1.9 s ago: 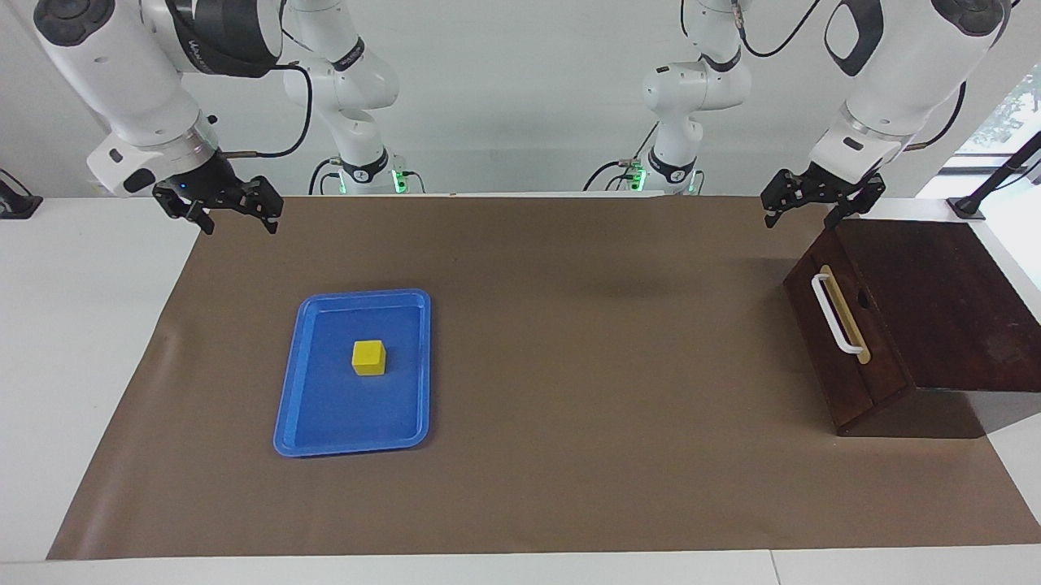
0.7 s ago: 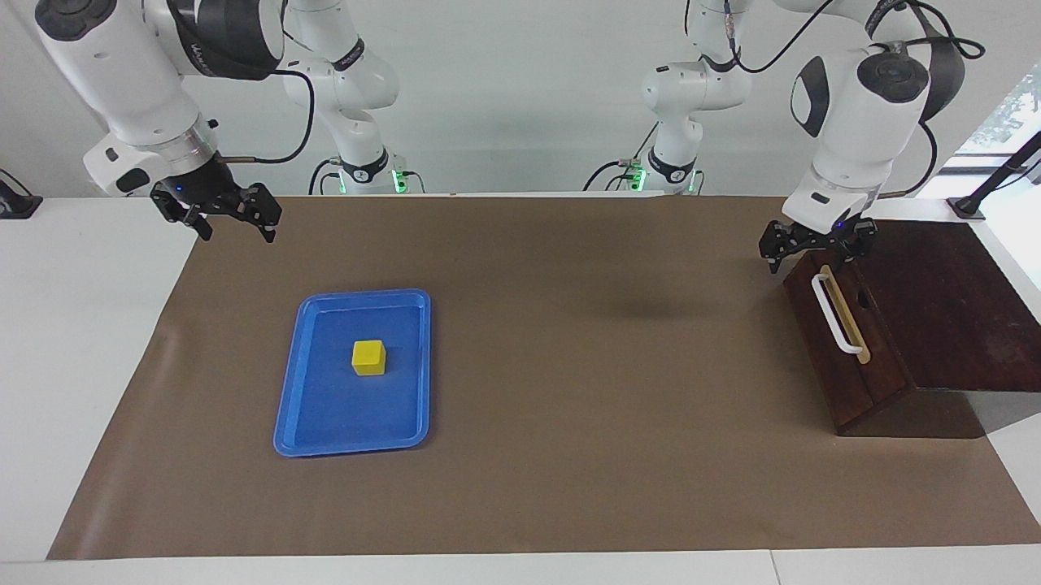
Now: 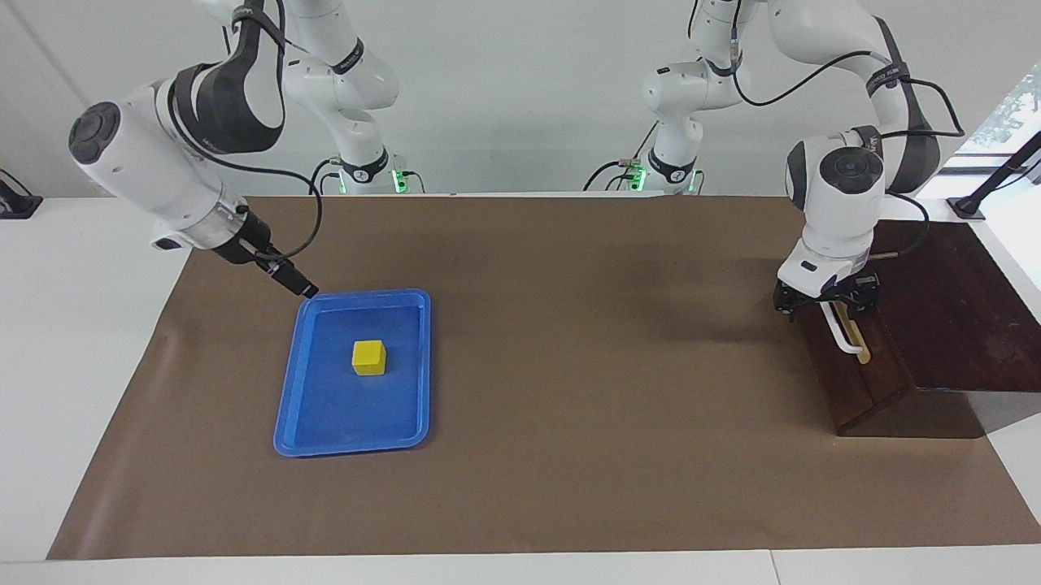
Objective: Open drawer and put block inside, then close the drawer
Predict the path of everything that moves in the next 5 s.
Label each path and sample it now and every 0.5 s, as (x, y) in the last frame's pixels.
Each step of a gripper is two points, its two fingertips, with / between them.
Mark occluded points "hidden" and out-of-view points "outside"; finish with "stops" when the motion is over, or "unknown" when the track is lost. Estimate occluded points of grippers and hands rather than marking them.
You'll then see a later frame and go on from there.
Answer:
yellow block: (369, 357) (369, 357) (369, 357) (369, 357) (369, 357) (369, 357) (369, 357) (371, 358) (382, 359) (471, 338) (529, 318)
wooden drawer with white handle: (900, 322) (900, 322) (877, 322) (821, 323) stops
robot's left gripper: (794, 319)/(850, 316) (784, 325)/(837, 322) (762, 336)/(814, 329) (693, 329)/(744, 323) (693, 325)/(743, 318) (682, 308)/(723, 286) (666, 305)/(685, 269) (647, 295)/(649, 255) (634, 290)/(629, 249) (631, 289)/(625, 248) (595, 306)/(582, 264)
robot's right gripper: (286, 267)/(313, 293) (333, 293)/(339, 329) (347, 316)/(347, 355) (351, 323)/(350, 362) (349, 330)/(347, 369) (365, 335)/(364, 373) (364, 338)/(363, 375) (369, 348)/(368, 370) (376, 350)/(376, 373) (464, 327)/(468, 352) (523, 307)/(527, 332)

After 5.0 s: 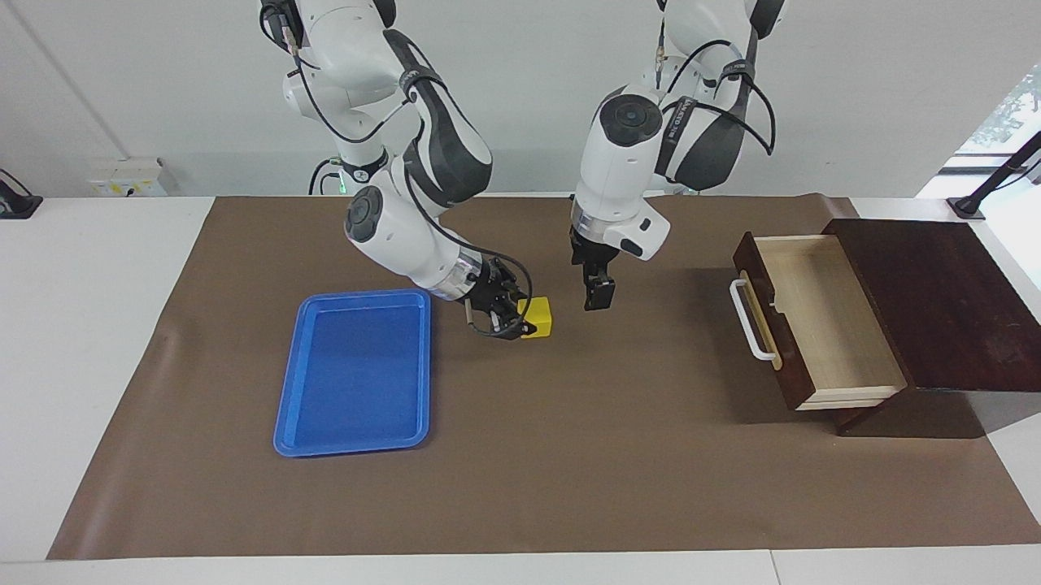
yellow block: (534, 317) (551, 310) (551, 312) (550, 312) (575, 304) (650, 298) (740, 295) (813, 294) (798, 300) stops
robot's left gripper: (592, 307)/(579, 265) (572, 327)/(557, 285) (569, 327)/(555, 297) (566, 325)/(556, 301) (577, 325)/(566, 301) (721, 290)/(709, 263) (840, 293)/(825, 267) (827, 314)/(813, 289) (812, 315)/(799, 291) (830, 316)/(805, 277) (766, 313)/(747, 272)
robot's right gripper: (526, 306)/(531, 331) (545, 298)/(549, 322) (544, 299)/(548, 323) (543, 300)/(548, 325) (535, 292)/(540, 336) (479, 309)/(479, 355) (366, 297)/(382, 334) (261, 279)/(303, 295) (198, 226)/(258, 227) (201, 224)/(261, 222) (207, 239)/(265, 236)

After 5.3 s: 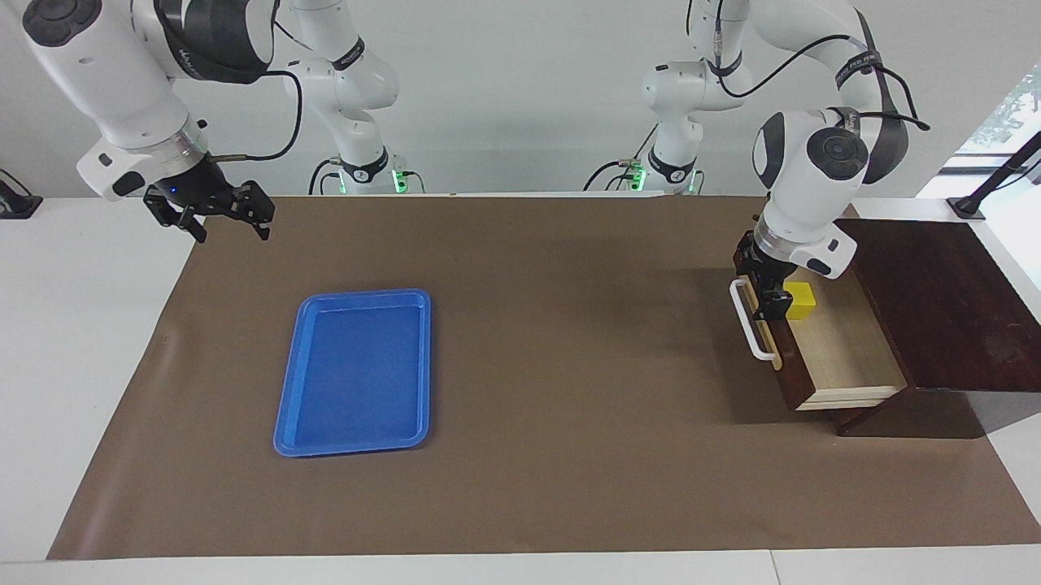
wooden drawer with white handle: (821, 323) (827, 323) (875, 323) (893, 323) stops
robot's left gripper: (758, 317)/(742, 276) (782, 320)/(765, 279) (838, 318)/(819, 278) (850, 317)/(831, 277) (850, 314)/(834, 274) (792, 292)/(798, 252) (762, 255)/(796, 229) (754, 242)/(801, 231) (754, 239)/(806, 234) (767, 238)/(819, 234) (771, 238)/(825, 234)

